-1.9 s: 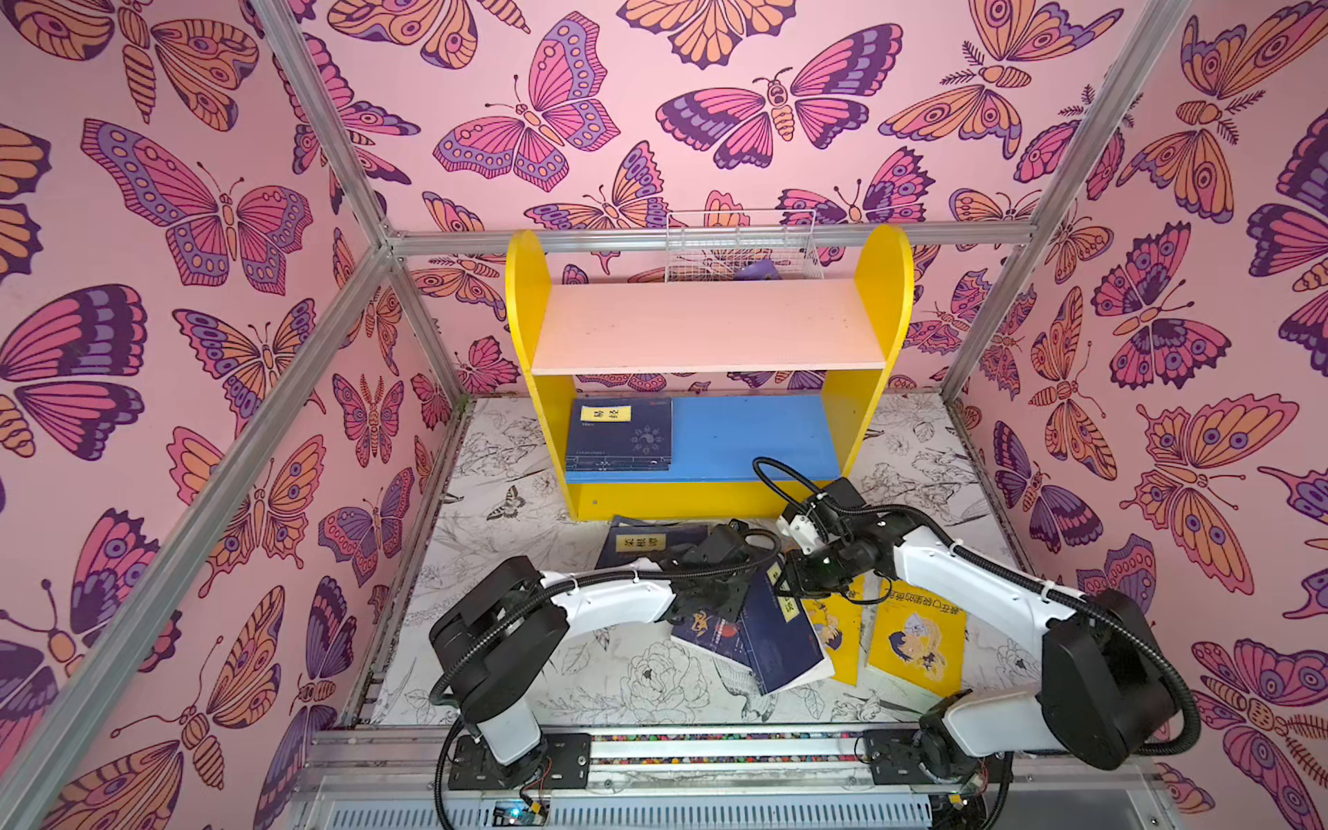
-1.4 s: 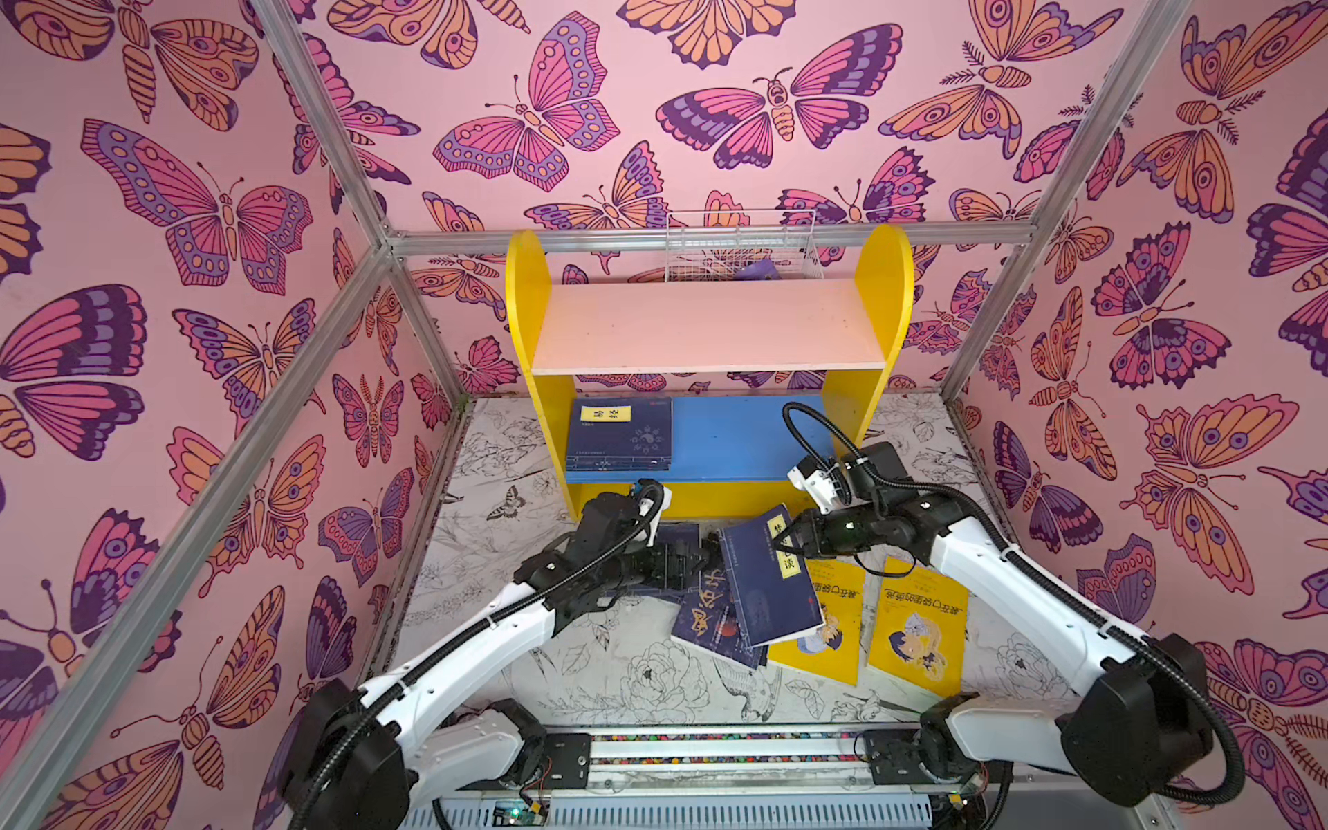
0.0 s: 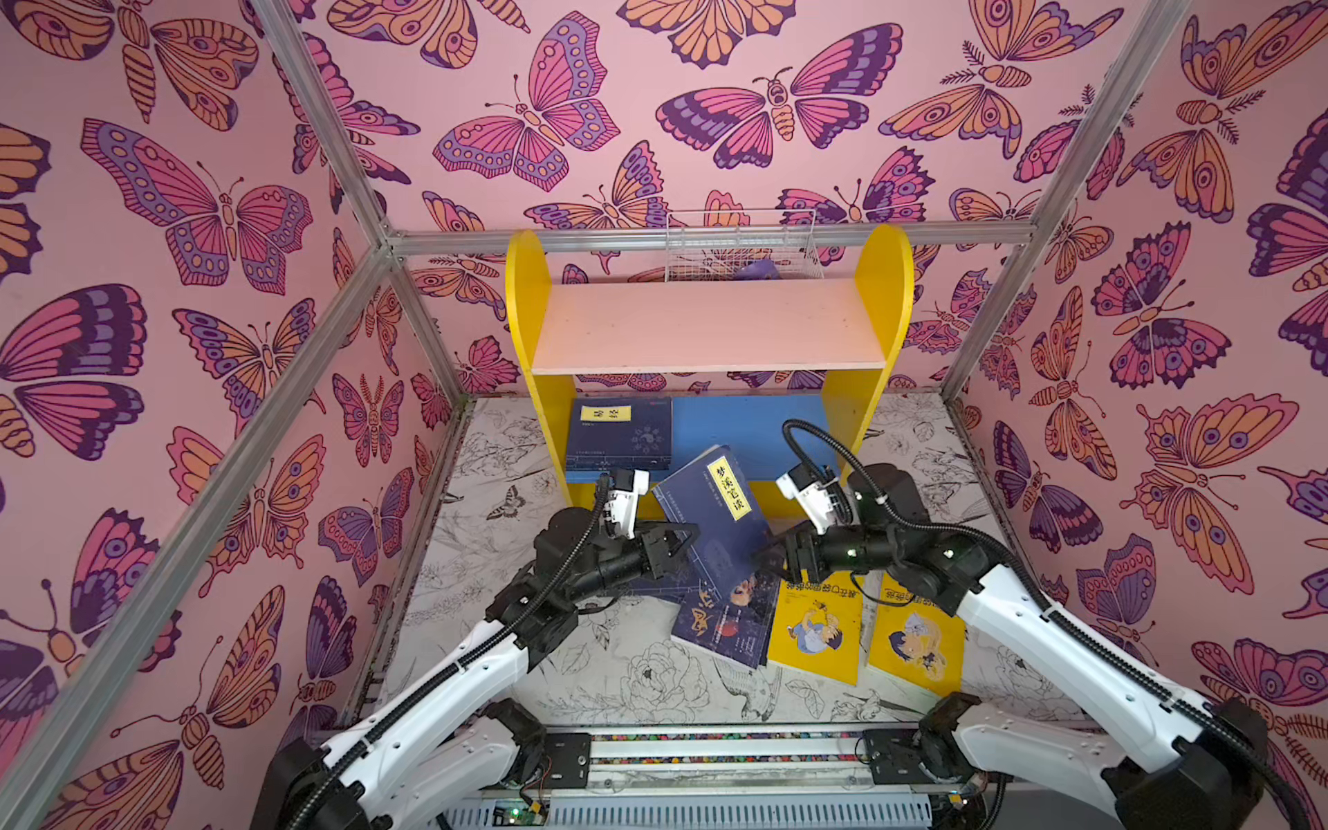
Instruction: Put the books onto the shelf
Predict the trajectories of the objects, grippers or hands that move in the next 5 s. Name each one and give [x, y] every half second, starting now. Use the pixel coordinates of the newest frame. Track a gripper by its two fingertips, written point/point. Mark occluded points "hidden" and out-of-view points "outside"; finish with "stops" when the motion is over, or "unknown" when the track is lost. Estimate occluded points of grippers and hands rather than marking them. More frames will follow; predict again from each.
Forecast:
navy book with yellow label: [716, 517] [681, 464] [661, 455] [652, 452] [647, 436] [640, 423] [631, 419] [620, 421] stops
left gripper: [697, 527]/[693, 539] [664, 484]/[660, 501] [646, 476]/[646, 498] [640, 477]/[641, 502] [615, 506]/[620, 528] [590, 538]/[599, 557] [579, 562]/[591, 579] stops
right gripper: [766, 544]/[768, 571] [713, 542]/[721, 561] [698, 499]/[712, 518] [697, 490]/[712, 511] [687, 467]/[698, 483] [676, 447]/[684, 457] [668, 436]/[676, 444] [658, 436]/[666, 442] [657, 433]/[665, 441] [664, 432]/[672, 440] [691, 454]/[699, 463]

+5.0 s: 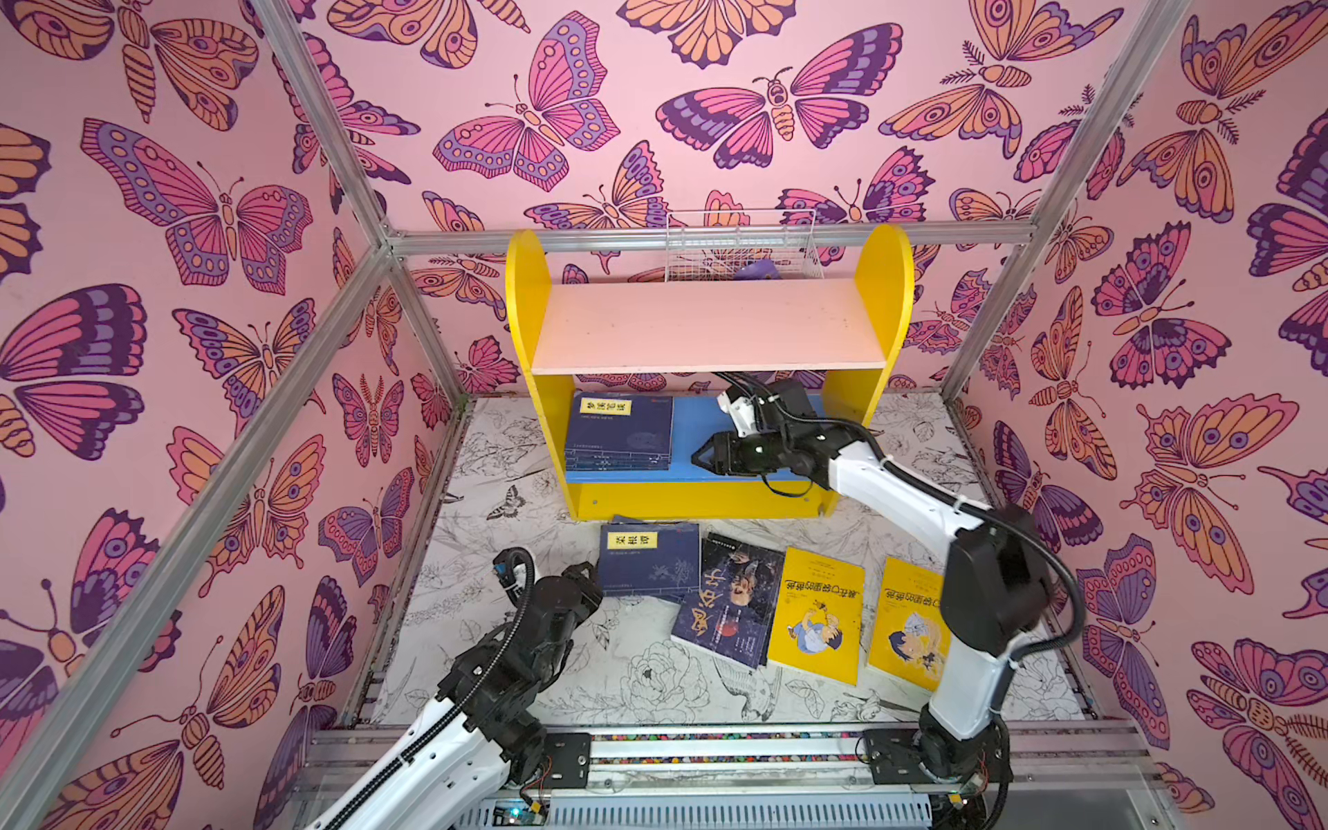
navy book with yellow label: [652, 556] [652, 556] [653, 555] [653, 552] [648, 546] [657, 551] [661, 519] [641, 433] [623, 406] stops
left gripper: [587, 562]/[598, 577] [604, 568]/[612, 583] [614, 573]/[619, 587] [619, 575]/[622, 589] [622, 577]/[624, 590] [614, 581]/[617, 593] [600, 587]/[605, 600] [589, 596]/[593, 608] stops
right gripper: [691, 454]/[699, 463] [699, 532]/[705, 545] [696, 566]/[701, 580] [687, 559]/[694, 570] [678, 545]/[687, 554] [688, 545]/[697, 553] [698, 519]/[706, 528] [681, 445]/[690, 456] [660, 418]/[669, 428] stops

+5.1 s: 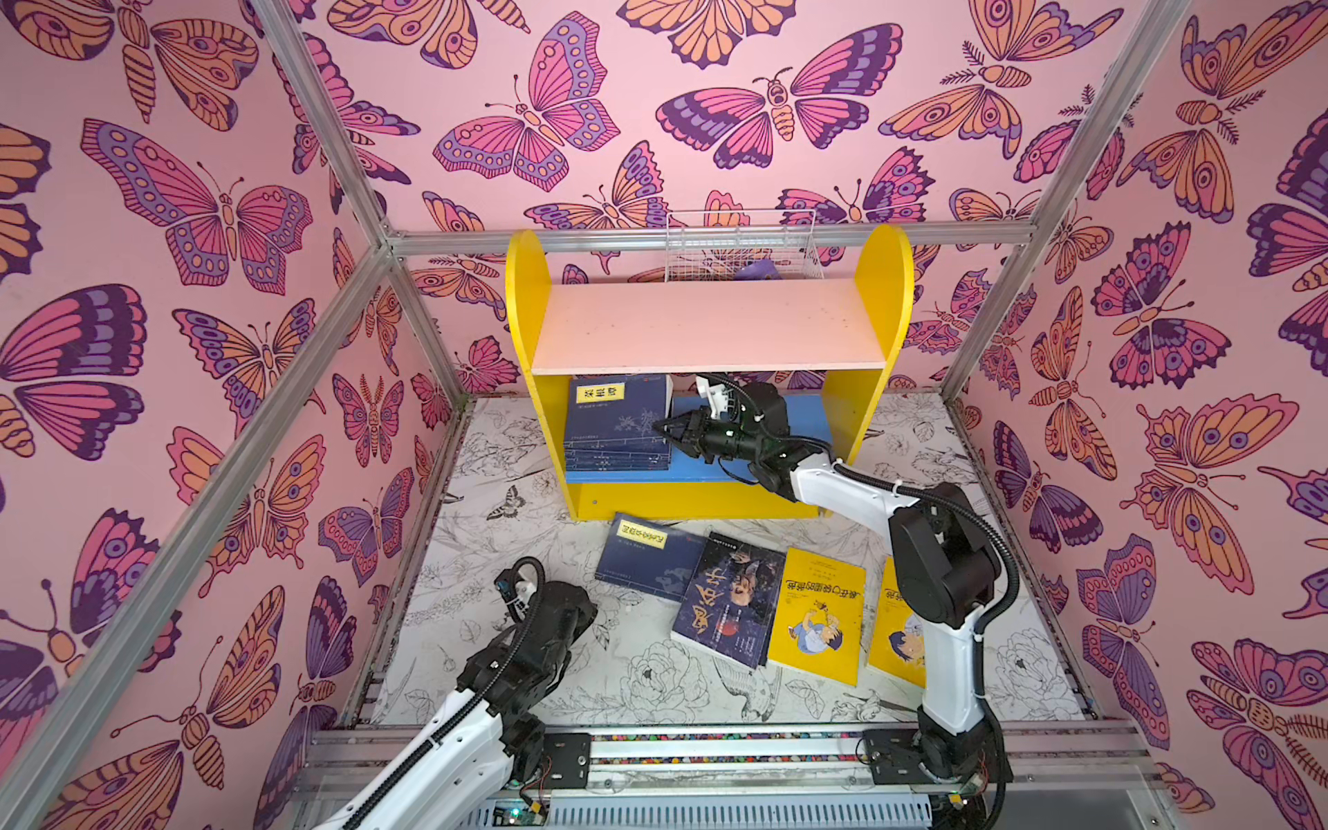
purple illustrated book: [728, 600] [728, 600] [728, 600] [728, 600] [728, 600] [728, 600] [728, 600] [728, 600] [728, 600] [752, 603] [775, 607]
yellow cartoon book: [818, 614] [818, 614] [818, 614] [818, 614] [818, 614] [818, 614] [818, 614] [818, 614] [818, 614] [839, 625] [861, 635]
yellow cartoon book: [917, 629] [917, 629] [917, 629] [917, 629] [917, 629] [917, 629] [917, 629] [917, 629] [917, 629] [935, 640] [953, 651]
left gripper: [589, 600]/[593, 612] [589, 600]/[593, 612] [589, 600]/[593, 612] [591, 601]/[595, 612] [591, 602]/[595, 612] [593, 602]/[597, 612] [600, 596]/[604, 606] [604, 581]/[608, 591] [610, 573]/[614, 585] stops
right gripper: [652, 425]/[662, 434] [652, 425]/[662, 434] [654, 430]/[664, 438] [654, 435]/[664, 443] [654, 434]/[664, 442] [650, 429]/[661, 439] [654, 446]/[664, 456] [662, 500]/[678, 521] [676, 569]/[689, 583] [685, 575]/[697, 590] [694, 581]/[704, 597]

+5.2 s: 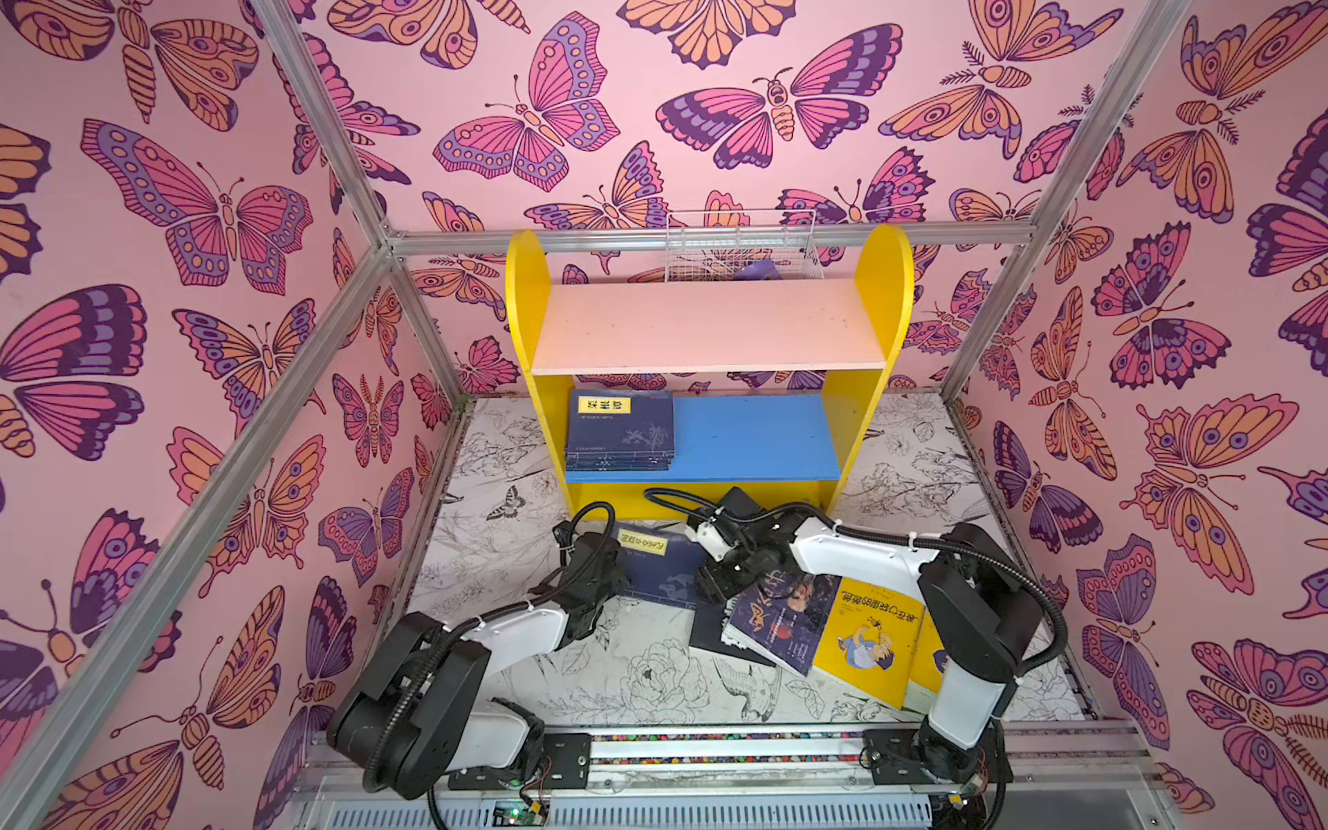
navy book with long yellow label: [656, 566] [654, 571] [654, 571] [654, 569] [656, 565] [647, 563] [643, 556] [666, 546] [664, 529] stops
purple illustrated book: [784, 608] [784, 608] [818, 600] stops
black book: [743, 606] [743, 606] [789, 598] stops
yellow cartoon book: [869, 639] [869, 639] [905, 637] stops
yellow cartoon book: [961, 656] [961, 656] [1000, 662] stops
left gripper: [623, 573]/[625, 585] [620, 583]/[623, 596] [620, 583]/[623, 596] [623, 587]/[627, 602] [628, 594]/[634, 612] [624, 599]/[632, 621] [616, 589]/[627, 610] [625, 577]/[633, 596] [637, 569]/[643, 581] [643, 553]/[647, 564] [634, 539]/[636, 550]
right gripper: [697, 583]/[708, 600] [670, 610]/[683, 622] [703, 593]/[712, 606] [690, 579]/[698, 591] [684, 565]/[692, 576] [681, 552]/[691, 563] [691, 548]/[699, 558] [712, 542]/[722, 550] [710, 531]/[720, 539] stops

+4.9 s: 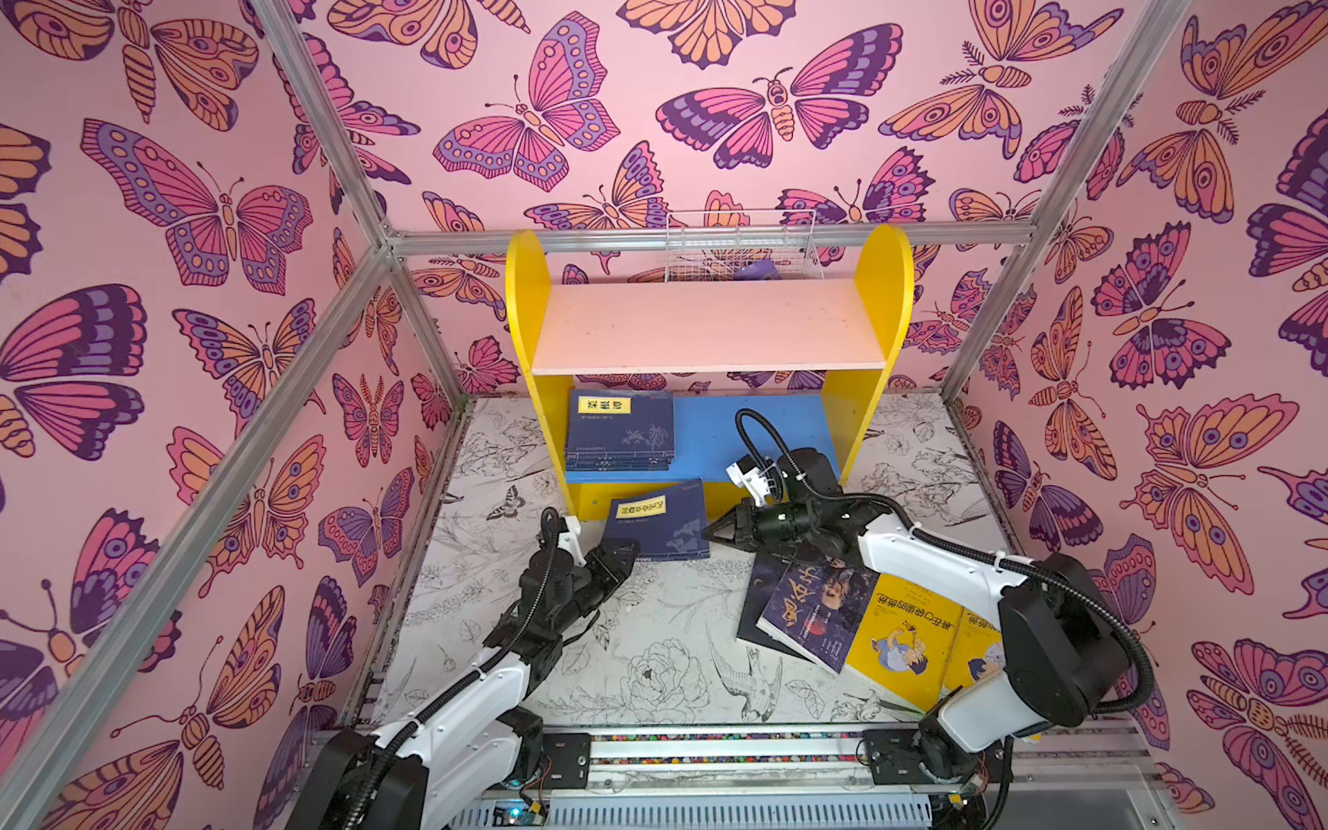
navy book with long yellow label: [656, 521] [674, 525] [677, 523] [672, 510] [670, 494] [662, 479] [660, 490] [671, 508] [663, 473] [655, 439] [631, 417]
left gripper: [633, 542]/[635, 552] [639, 531]/[641, 542] [642, 529]/[644, 540] [643, 521]/[645, 531] [637, 508]/[639, 521] [633, 498]/[635, 510] [633, 504]/[637, 519] [624, 514]/[631, 537] [592, 533]/[601, 556] [560, 552]/[570, 575] [554, 574]/[566, 593]
right gripper: [701, 531]/[712, 539] [708, 550]/[718, 558] [713, 540]/[723, 551] [718, 533]/[726, 546] [718, 527]/[728, 539] [701, 513]/[712, 523] [701, 517]/[712, 527] [712, 531]/[722, 539] [701, 496]/[712, 504] [691, 461]/[701, 470] [664, 436]/[674, 445]

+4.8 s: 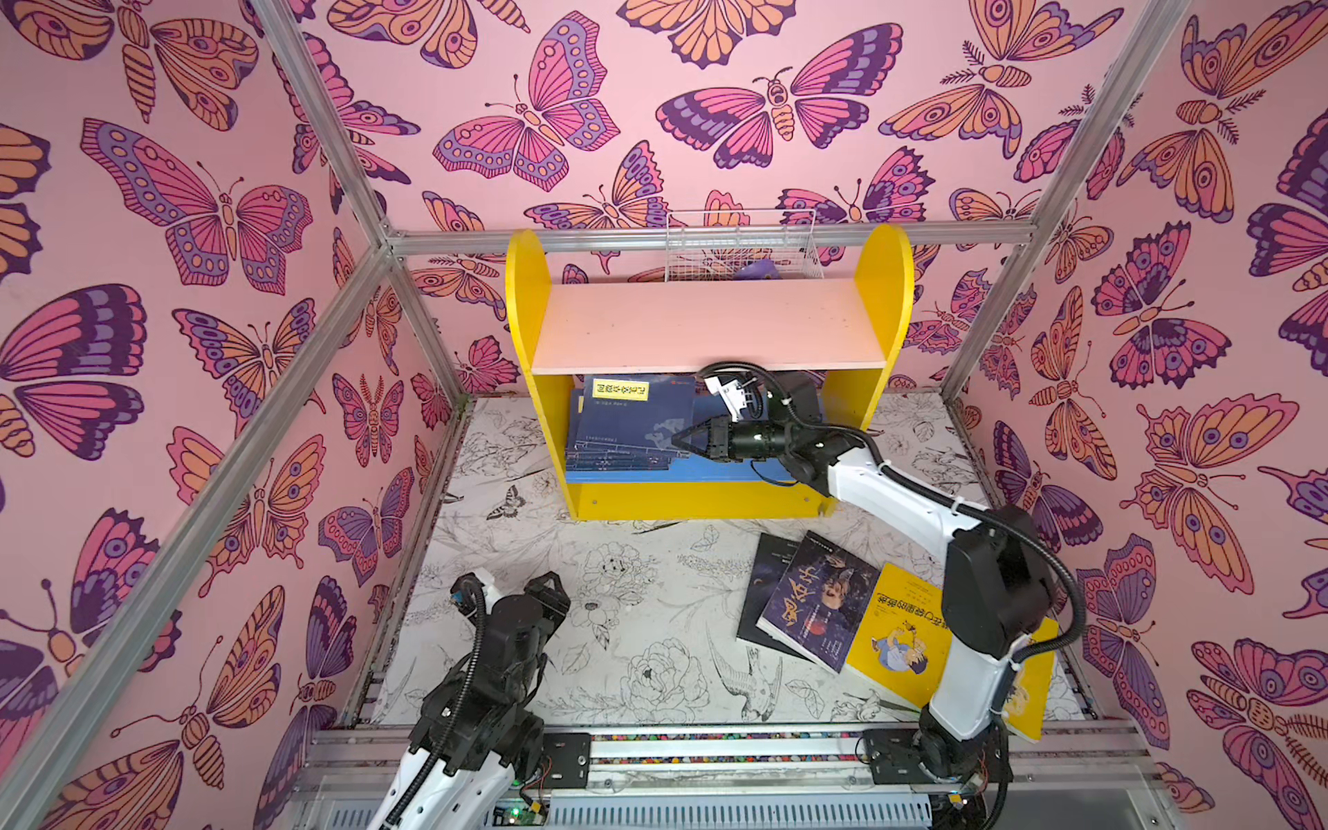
left gripper: [552, 573]/[564, 591] [557, 576]/[570, 595] [560, 577]/[572, 596] [564, 579]/[576, 597] [569, 576]/[580, 596] [573, 572]/[584, 593] [575, 571]/[585, 593] [575, 571]/[585, 593] [575, 568]/[585, 591] [583, 553]/[593, 576] [602, 536]/[608, 562]
right gripper: [672, 438]/[683, 446] [652, 434]/[662, 443] [652, 437]/[663, 445] [650, 431]/[661, 439] [661, 427]/[670, 438] [669, 423]/[678, 435] [660, 412]/[672, 423] [664, 403]/[674, 415] [663, 417]/[673, 429] [688, 440]/[701, 459] [702, 466]/[720, 489]

